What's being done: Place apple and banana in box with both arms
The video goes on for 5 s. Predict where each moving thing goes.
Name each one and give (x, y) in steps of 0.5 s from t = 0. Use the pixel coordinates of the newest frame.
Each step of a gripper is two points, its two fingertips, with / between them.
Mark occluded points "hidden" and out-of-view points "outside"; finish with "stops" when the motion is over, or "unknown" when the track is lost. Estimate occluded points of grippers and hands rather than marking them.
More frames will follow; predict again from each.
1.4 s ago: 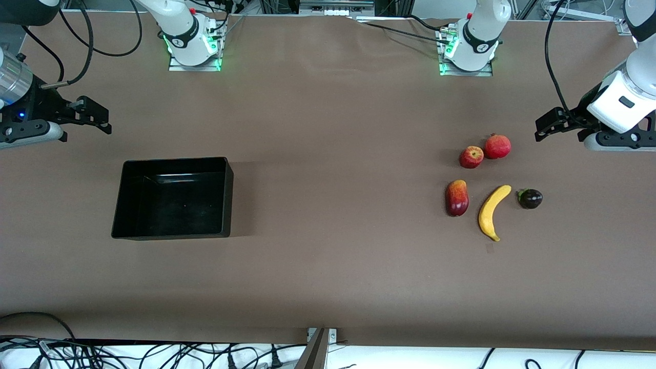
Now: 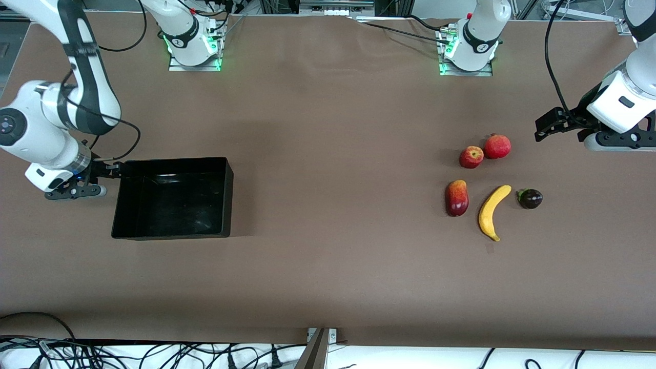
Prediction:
black box: (172, 198) (174, 199) (175, 201) (193, 204) (262, 206) (344, 189) (372, 186) (382, 180) stops
robot's left gripper: (537, 138)/(576, 139) (537, 138)/(576, 139) (537, 138)/(576, 139) (537, 138)/(576, 139) (537, 138)/(576, 139) (537, 138)/(576, 139) (537, 137)/(575, 137) (525, 131)/(562, 131) (497, 161)/(529, 161) (467, 161)/(494, 163) (458, 153)/(484, 156)
robot's right gripper: (97, 182)/(127, 179) (110, 181)/(131, 180) (123, 184)/(128, 184) (144, 194)/(145, 193) (205, 191)/(206, 191) (291, 167)/(292, 167) (321, 165)/(322, 165) (329, 161)/(330, 161) (327, 165)/(335, 165) (268, 180)/(300, 181) (159, 150)/(196, 149)

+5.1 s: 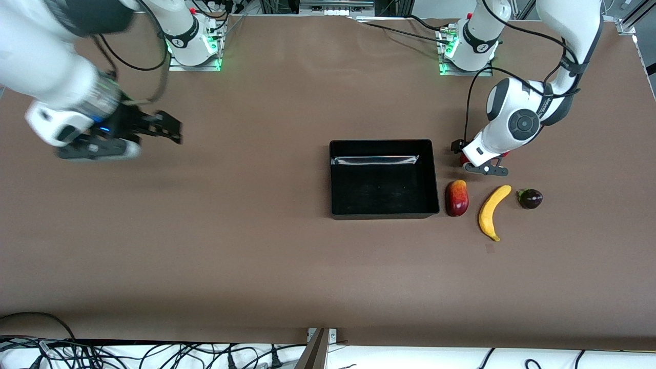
red-yellow apple: (472, 157) hidden hidden hidden hidden (399, 168) (399, 168) (399, 168) (399, 168) (399, 168) hidden
yellow banana: (492, 211) (492, 211) (492, 211) (492, 211) (492, 211) (492, 211) (492, 211) (492, 211) (494, 211) (480, 202) (394, 190)
robot's left gripper: (456, 152)/(482, 155) (458, 153)/(476, 156) (454, 149)/(475, 151) (396, 159)/(415, 159) (388, 164)/(407, 164) (409, 165)/(438, 163) (476, 183)/(506, 188) (484, 197)/(506, 207) (490, 199)/(498, 204) (471, 187)/(481, 192) (378, 175)/(388, 178)
robot's right gripper: (140, 143)/(178, 141) (81, 118)/(120, 115) (82, 116)/(122, 113) (75, 121)/(116, 119) (71, 122)/(113, 120) stops

